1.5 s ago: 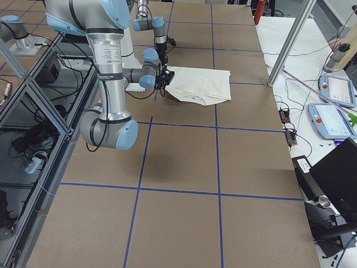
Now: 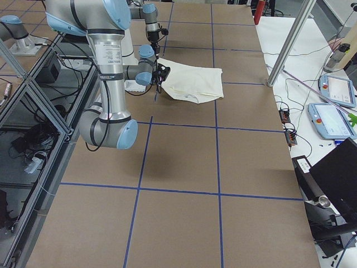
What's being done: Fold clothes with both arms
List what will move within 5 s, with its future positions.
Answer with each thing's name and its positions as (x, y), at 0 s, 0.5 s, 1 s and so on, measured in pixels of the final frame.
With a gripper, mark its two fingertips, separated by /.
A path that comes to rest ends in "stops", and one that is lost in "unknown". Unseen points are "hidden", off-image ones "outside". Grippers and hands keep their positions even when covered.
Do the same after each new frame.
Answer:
cream-colored shirt: (192, 83) (191, 82) (191, 82) (195, 83) (198, 84) stops
robot's left gripper: (157, 60)/(157, 60) (152, 54)/(152, 55) (170, 47)/(170, 47) (193, 53)/(194, 53) (204, 61)/(204, 61) (212, 58)/(212, 58) (206, 56)/(206, 56) (202, 61)/(202, 61) (199, 69)/(199, 69) (188, 69)/(188, 69) (180, 67)/(180, 67)
robot's right gripper: (159, 83)/(159, 84) (154, 79)/(153, 79) (173, 74)/(173, 75) (199, 81)/(199, 81) (208, 89)/(207, 89) (210, 91)/(210, 91) (212, 88)/(212, 89) (212, 87)/(212, 88) stops

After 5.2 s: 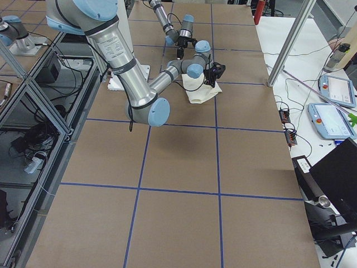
robot's left gripper: (178, 65)/(178, 65) (188, 58)/(188, 58) (198, 62)/(198, 62) (200, 61)/(200, 61) (203, 56)/(203, 56) (204, 54)/(204, 54) (210, 47)/(210, 47) (213, 27)/(213, 27) (212, 4)/(212, 4) (206, 2)/(206, 2) outside
robot's right gripper: (213, 86)/(213, 86) (217, 86)/(215, 89) (216, 78)/(212, 86) (201, 81)/(199, 86) (205, 85)/(205, 85) (226, 91)/(226, 91) (236, 99)/(236, 99) (229, 128)/(229, 128) (214, 156)/(214, 156) (205, 155)/(205, 155) (201, 157)/(201, 157)

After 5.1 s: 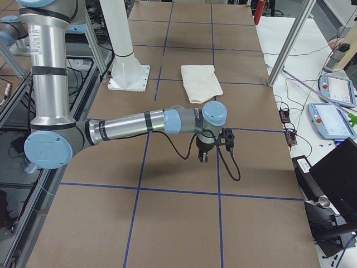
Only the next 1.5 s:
robot's right gripper: (201, 157)/(201, 157) (201, 151)/(201, 163) (201, 148)/(201, 166) (201, 149)/(201, 167)

